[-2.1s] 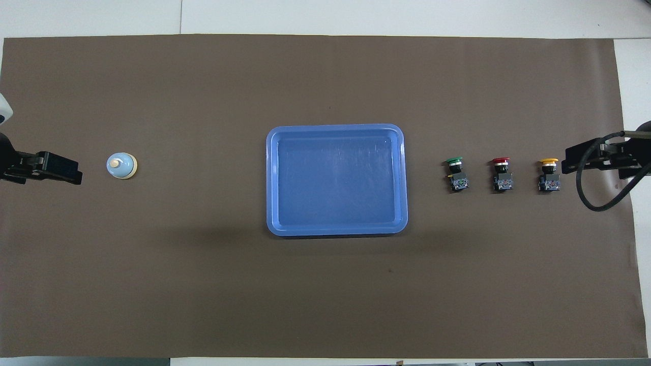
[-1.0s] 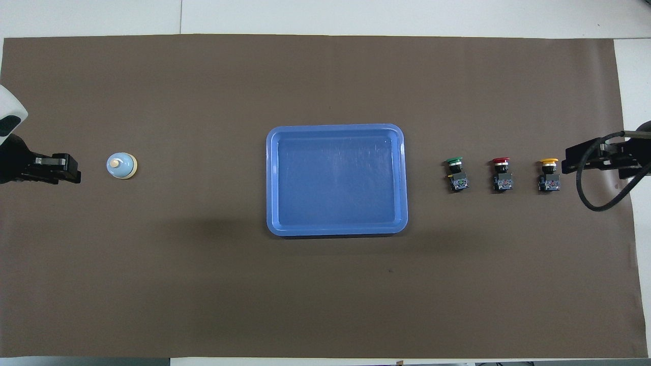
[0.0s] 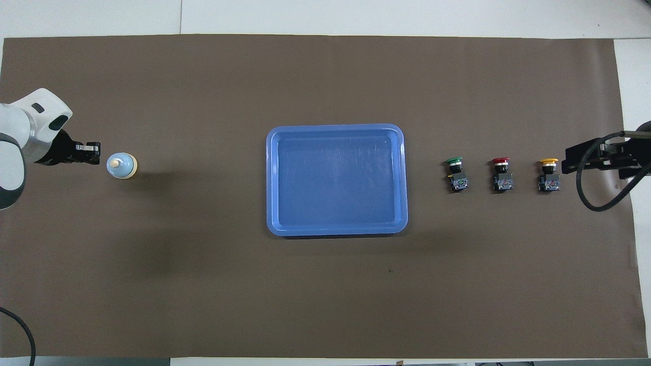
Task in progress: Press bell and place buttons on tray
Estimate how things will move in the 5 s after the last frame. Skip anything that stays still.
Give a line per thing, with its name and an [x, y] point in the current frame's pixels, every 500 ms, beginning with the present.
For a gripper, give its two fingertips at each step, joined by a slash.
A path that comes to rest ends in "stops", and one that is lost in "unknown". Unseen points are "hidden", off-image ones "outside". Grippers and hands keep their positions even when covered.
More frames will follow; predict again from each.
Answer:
robot's left gripper: [92, 160]/[91, 160] [100, 158]/[100, 158] [111, 162]/[111, 162] [106, 163]/[105, 163] [91, 165]/[58, 167] [84, 180]/[34, 182] [82, 184]/[31, 186] [79, 184]/[27, 187] [79, 184]/[27, 186] [78, 172]/[26, 175] [76, 172]/[24, 175]
robot's right gripper: [622, 171]/[567, 167] [622, 171]/[567, 167] [622, 171]/[567, 167] [622, 171]/[567, 167] [622, 171]/[567, 167] [622, 171]/[567, 167] [626, 171]/[572, 166] [629, 160]/[576, 157] [599, 148]/[556, 146] [582, 167]/[544, 165] [576, 182]/[539, 180]

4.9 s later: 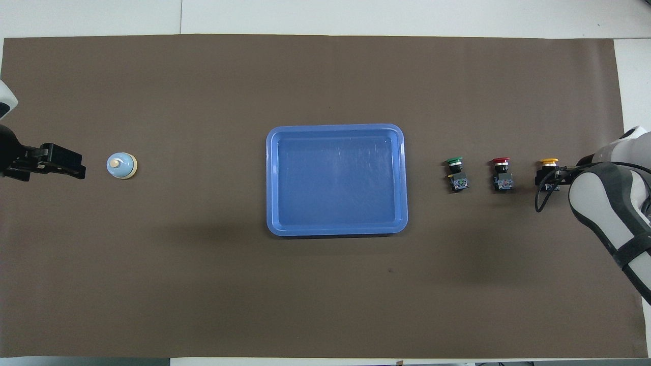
yellow push button: [549, 175] [549, 175] [548, 173] [494, 151] [427, 154] hidden hidden [380, 179] stops
red push button: [501, 175] [501, 175] [501, 175] hidden hidden [501, 175] [501, 175] hidden [501, 175] [503, 174] [484, 172]
robot's right gripper: [576, 182]/[539, 180] [577, 183]/[541, 180] [559, 183]/[543, 182] [519, 158]/[502, 157] [406, 176]/[390, 172] [389, 189]/[373, 186] [414, 179]/[377, 175] [510, 163]/[471, 162] [523, 174]/[486, 174] [524, 181]/[493, 180] [513, 171]/[498, 171]

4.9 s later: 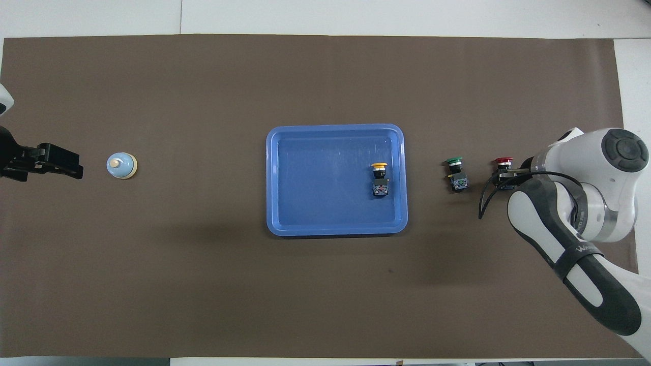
red push button: [503, 174] [432, 166] hidden hidden hidden [346, 179] [346, 179] [346, 179] [346, 179] [346, 179] hidden
green push button: [457, 175] hidden hidden [457, 175] [457, 175] [457, 175] [457, 175] [457, 174] [456, 171] [421, 165] hidden
robot's right gripper: [513, 176]/[497, 176] [464, 158]/[446, 158] [361, 181]/[345, 180] [352, 183]/[336, 182] [375, 179]/[343, 176] [478, 164]/[437, 162] [490, 174]/[453, 177] [479, 178]/[443, 182] [466, 182]/[447, 184] [448, 172]/[432, 172] [347, 184]/[331, 182]

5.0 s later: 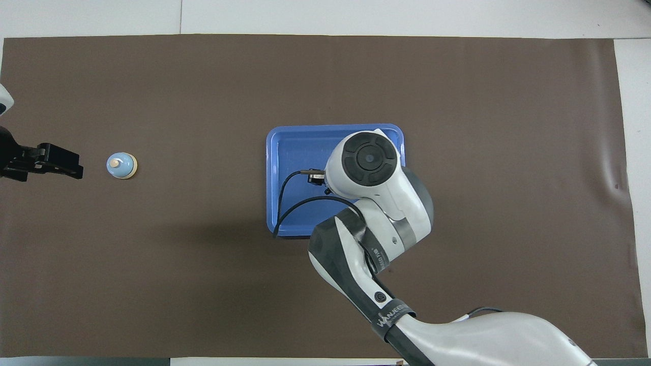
robot's left gripper: [74, 172]/[21, 175] [74, 172]/[21, 175] [74, 172]/[21, 175] [74, 172]/[21, 175] [74, 172]/[21, 175] [74, 172]/[21, 175] [74, 172]/[21, 175] [72, 171]/[19, 175] [49, 176]/[35, 178] [79, 178]/[78, 178] [99, 172]/[98, 172]
robot's right gripper: [348, 184]/[331, 182] [321, 193]/[305, 191] [331, 194]/[303, 191] [379, 167]/[338, 161] [512, 142]/[462, 141] [601, 152]/[547, 149] [635, 150]/[578, 147] [633, 159]/[577, 157] stops

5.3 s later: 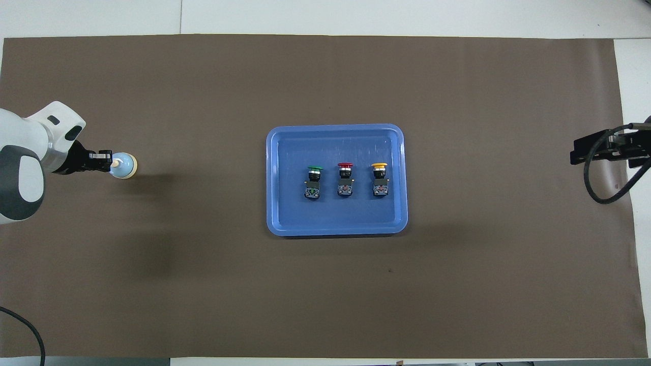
robot's left gripper: [103, 166]/[103, 166] [113, 163]/[112, 163] [113, 164]/[112, 164] [111, 164]/[111, 164] [92, 154]/[83, 155] [86, 157]/[40, 162] [71, 173]/[20, 178] [71, 180]/[18, 184] [81, 182]/[28, 184] stops

